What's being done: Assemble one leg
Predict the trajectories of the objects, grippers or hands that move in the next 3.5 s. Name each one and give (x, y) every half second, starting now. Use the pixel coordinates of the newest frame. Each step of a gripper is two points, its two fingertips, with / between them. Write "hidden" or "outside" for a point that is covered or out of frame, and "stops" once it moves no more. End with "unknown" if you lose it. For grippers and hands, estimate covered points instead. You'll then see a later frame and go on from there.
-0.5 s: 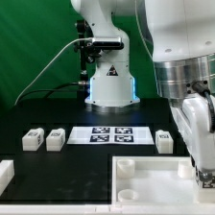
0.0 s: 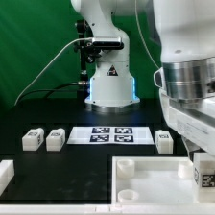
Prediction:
robot gripper: (192, 162)/(213, 185) (183, 170)/(213, 180) (177, 176)/(213, 176) (188, 173)/(213, 178) (193, 169)/(206, 181) (196, 165)/(201, 183) (194, 162)/(201, 188) (195, 162)/(201, 188)

